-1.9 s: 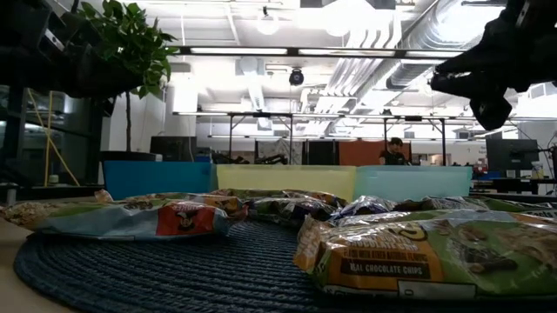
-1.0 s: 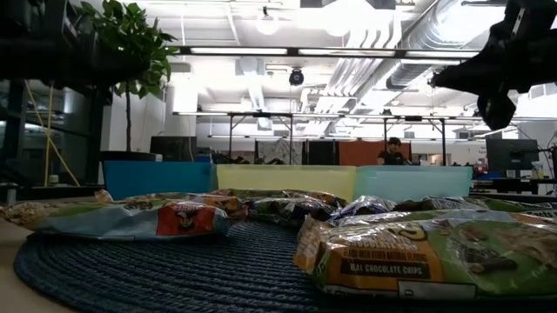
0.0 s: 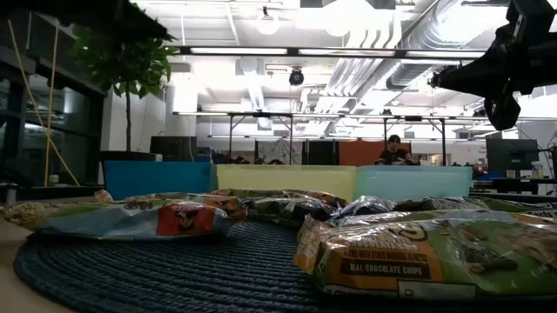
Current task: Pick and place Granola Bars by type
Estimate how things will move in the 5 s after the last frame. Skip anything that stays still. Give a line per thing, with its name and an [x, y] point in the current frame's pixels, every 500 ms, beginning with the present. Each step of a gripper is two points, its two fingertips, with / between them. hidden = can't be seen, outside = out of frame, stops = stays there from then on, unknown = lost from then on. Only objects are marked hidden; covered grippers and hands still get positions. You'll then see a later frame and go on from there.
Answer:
robot's left gripper: [168, 25]/[168, 25] [171, 26]/[171, 26] [144, 12]/[144, 12] [149, 8]/[149, 8] [174, 68]/[174, 68] [159, 96]/[141, 76] [148, 147]/[108, 115] [137, 186]/[93, 182] [141, 189]/[97, 179] [136, 215]/[85, 215] [150, 223]/[107, 235]
robot's right gripper: [441, 82]/[441, 83] [442, 80]/[442, 81] [444, 78]/[444, 78] [450, 73]/[450, 73] [458, 72]/[458, 73] [461, 80]/[461, 80] [464, 84]/[464, 84] [466, 88]/[466, 88] [466, 87]/[466, 87] [472, 88]/[472, 88] [478, 86]/[478, 86]

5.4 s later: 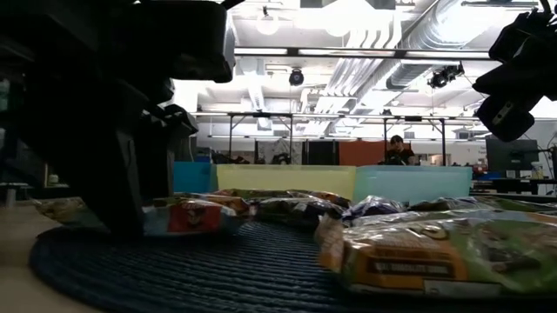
blue and red granola bar: [143, 217] [130, 216] [176, 152] [251, 56] [320, 9] [365, 23] [378, 19] [379, 16] stops
orange and green chocolate chip granola bar: [447, 256] [458, 261] stops
dark blue woven placemat: [287, 262] [274, 263] stops
robot's left gripper: [146, 228]/[114, 236] [141, 219]/[120, 223] [142, 184]/[131, 184] [266, 38]/[264, 33] outside [389, 4]/outside outside outside outside stops
robot's right gripper: [479, 86]/[478, 86] [481, 85]/[481, 85] [481, 85]/[481, 85] [483, 83]/[482, 83] [470, 57]/[470, 57] [442, 28]/[442, 28] [428, 2]/[426, 7] outside outside outside outside

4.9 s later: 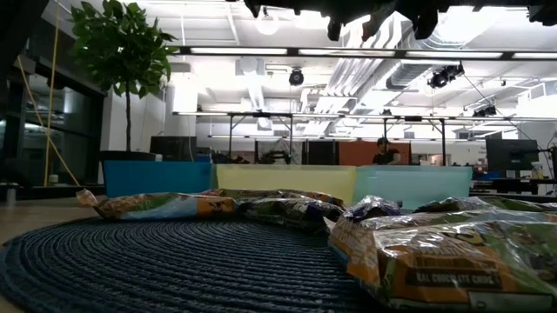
blue and red granola bar: [379, 13] [380, 12] [380, 11] [380, 10] [381, 11] [382, 11] [383, 15] [388, 38] [391, 63] [389, 98] [391, 130]
robot's left gripper: outside outside outside outside outside [383, 26]/[391, 8] [339, 100]/[351, 85] [325, 127]/[338, 103] [269, 15]/outside outside [166, 38]/[169, 15]
robot's right gripper: outside outside outside outside outside outside outside [374, 27]/[376, 30] [376, 55]/[379, 57] [372, 96]/[375, 97] [372, 135]/[375, 136]

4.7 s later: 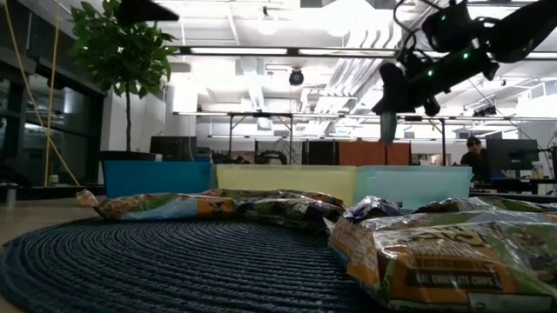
blue and red granola bar: [389, 112] [392, 143] [398, 169] hidden hidden hidden hidden hidden hidden hidden hidden
robot's left gripper: [177, 11]/outside [165, 38]/[169, 14] [163, 35]/[167, 13] [163, 35]/[167, 13] [163, 36]/[167, 14] [162, 39]/[166, 18] [162, 39]/[166, 18] [162, 39]/[166, 17] [164, 37]/[167, 14] [189, 81]/[185, 61] [200, 115]/[184, 93]
robot's right gripper: [371, 113]/[374, 114] [373, 143]/[377, 145] [383, 166]/[388, 168] [376, 168]/[383, 171] [340, 115]/[350, 123] [311, 18]/[313, 33] outside outside outside/[412, 16] [437, 8]/[429, 34] [438, 9]/[430, 35]

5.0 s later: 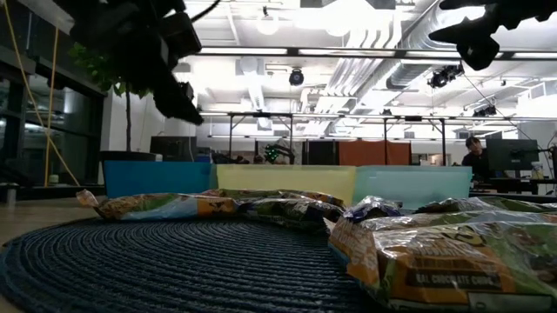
green granola bar: [240, 196] [240, 196] [240, 196] [240, 196] [240, 196] [240, 196] [242, 196] [243, 195] [242, 195] [239, 195] [261, 161]
robot's left gripper: [200, 115]/[184, 93] [219, 137]/[195, 131] [219, 166]/[196, 165] [216, 173]/[193, 173] [218, 186]/[199, 191] [212, 195]/[190, 197] [214, 206]/[196, 209] [211, 207]/[200, 209] [209, 206]/[201, 208] [208, 204]/[199, 206] [223, 174]/[217, 175]

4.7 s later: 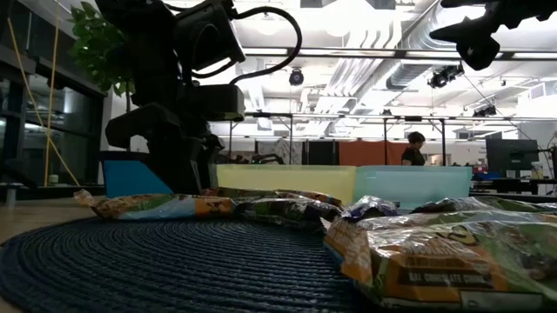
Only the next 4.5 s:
green granola bar: [239, 195] [276, 139] [319, 72] [330, 13] hidden hidden hidden hidden hidden hidden
robot's left gripper: [208, 204]/[200, 206] [232, 156]/[228, 155] [294, 78]/[292, 77] [342, 10]/[345, 6] outside stops
robot's right gripper: [440, 7]/[431, 34] [440, 7]/[431, 34] [436, 7]/[428, 33] [421, 1]/[414, 24] outside outside outside outside stops

